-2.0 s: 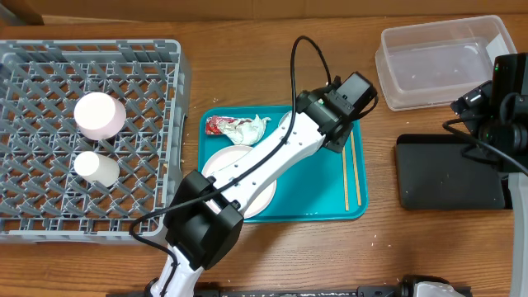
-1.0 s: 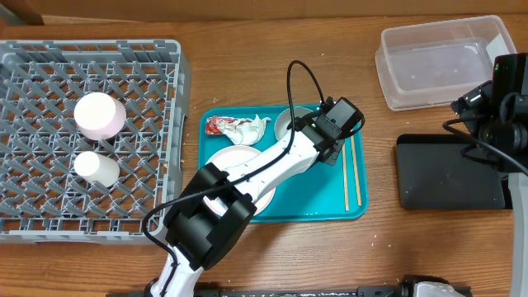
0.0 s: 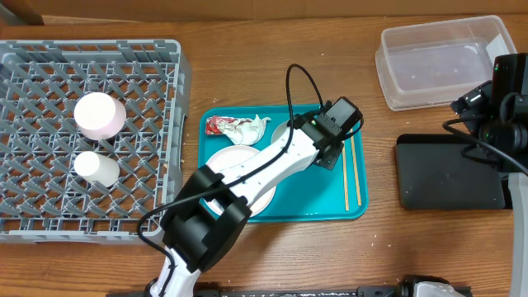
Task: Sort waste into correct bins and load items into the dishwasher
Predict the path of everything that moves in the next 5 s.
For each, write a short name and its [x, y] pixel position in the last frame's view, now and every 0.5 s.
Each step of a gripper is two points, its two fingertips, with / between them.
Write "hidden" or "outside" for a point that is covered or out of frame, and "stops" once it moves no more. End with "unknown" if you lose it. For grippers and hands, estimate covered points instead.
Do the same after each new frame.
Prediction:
grey-white bowl: [292, 135] hidden [110, 129] [61, 115] [52, 107] [55, 115] [46, 122] [40, 128] [61, 116] [50, 130] [51, 136]
robot's left gripper: [317, 150]/[317, 150] [246, 88]/[246, 88] [125, 114]/[125, 114] [43, 92]/[43, 92] [42, 95]/[42, 95] [33, 110]/[33, 110] [23, 125]/[23, 125] [19, 122]/[19, 122] [47, 109]/[47, 109] [30, 130]/[24, 124] [15, 156]/outside

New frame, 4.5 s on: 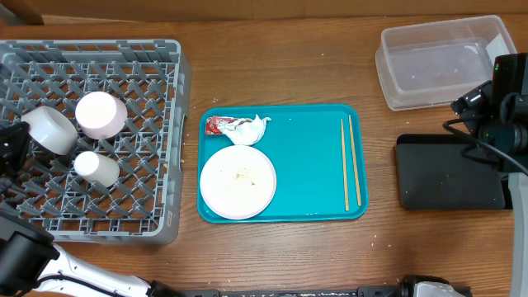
grey-white bowl: [50, 130] [51, 136] [51, 142] [51, 147] [51, 147] [51, 147] [52, 149] [51, 155] stops
robot's left gripper: [30, 127]/[27, 124] [19, 152]/outside outside [0, 169]/[0, 169] [19, 134]/[19, 134] [55, 131]/[55, 131] [55, 145]/[55, 145] [30, 175]/[30, 175] [58, 120]/[58, 120] [184, 73]/[193, 70] [256, 103]/[270, 104]

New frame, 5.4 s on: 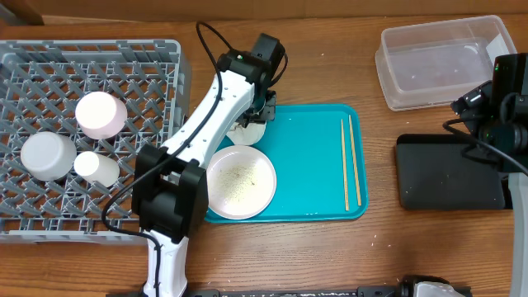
robot's left gripper: [248, 118]/[255, 118] [222, 121]/[253, 122] [224, 126]/[258, 127] [228, 127]/[256, 127] [236, 133]/[254, 133] [236, 104]/[262, 102] [225, 105]/[268, 101] [139, 113]/[180, 94] [135, 112]/[176, 92] [136, 112]/[177, 92] [146, 110]/[185, 90]
robot's right gripper: [473, 107]/[506, 151] [473, 106]/[506, 151] [473, 107]/[506, 151] [473, 107]/[506, 151] [473, 107]/[506, 151] [473, 106]/[506, 151] [473, 107]/[506, 151] [472, 78]/[500, 123] [379, 89]/[414, 118] [351, 110]/[387, 133] [284, 91]/[319, 104]

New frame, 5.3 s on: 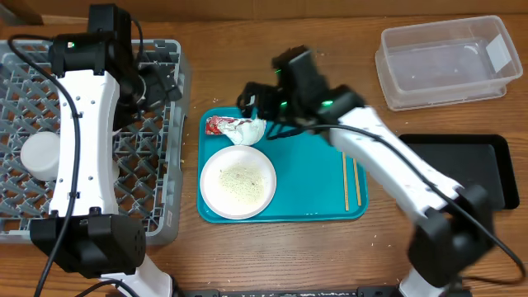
crumpled white napkin: [245, 130] [245, 130] hidden hidden hidden [266, 92] [355, 52] [420, 54] hidden [423, 74] [423, 74]
robot's left gripper: [132, 122]/[172, 99] [110, 127]/[151, 103] [100, 130]/[142, 106] stops
robot's right gripper: [238, 104]/[274, 111] [231, 125]/[256, 128] [226, 127]/[252, 128] [226, 131]/[247, 131] [234, 131]/[242, 131] [256, 122]/[257, 122] [363, 45]/[363, 45] [433, 1]/[455, 29] [354, 35]/[379, 59] [234, 104]/[267, 108] [236, 112]/[264, 134]

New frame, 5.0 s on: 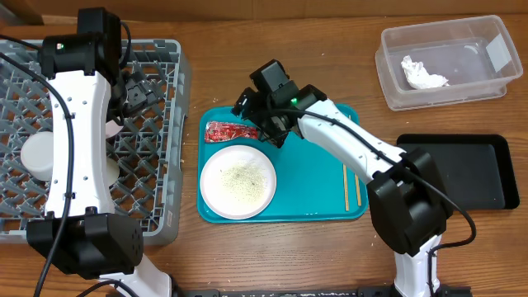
red wrapper: [230, 131] [230, 131] [231, 130] [247, 115] [302, 90] [383, 76] [415, 71] stops
robot's left gripper: [101, 130]/[142, 106] [101, 130]/[142, 106] [101, 130]/[142, 106] [101, 130]/[142, 106] [101, 130]/[142, 106] [101, 130]/[142, 106] [101, 130]/[142, 106] [101, 128]/[142, 103] [158, 116]/[192, 88] [292, 126]/[334, 122] [317, 127]/[352, 131]
robot's right gripper: [236, 112]/[264, 134] [241, 116]/[261, 138] [241, 116]/[257, 135] [252, 129]/[252, 129] [367, 33]/[367, 33] [441, 20]/[459, 56] [402, 16]/[413, 47] [488, 39]/[504, 81] [522, 51]/outside stops

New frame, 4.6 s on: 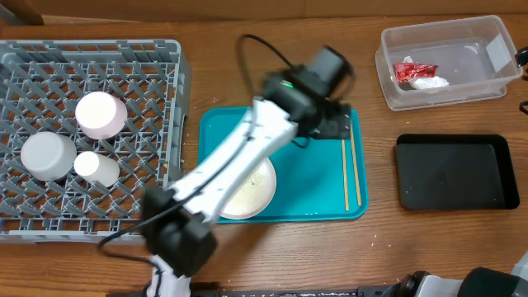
wooden chopstick: [344, 165] [344, 165] [344, 165] [343, 165] [314, 134] hidden [143, 83] [153, 111] hidden hidden hidden
robot's left gripper: [301, 129]/[342, 127] [322, 129]/[355, 133] [325, 139]/[351, 140] [333, 149]/[346, 149] [327, 144]/[327, 144] [206, 46]/[206, 46] [147, 66]/[147, 66] [149, 86]/[164, 87] [164, 87]/[201, 83] [245, 91]/[283, 94] [317, 119]/[358, 121]

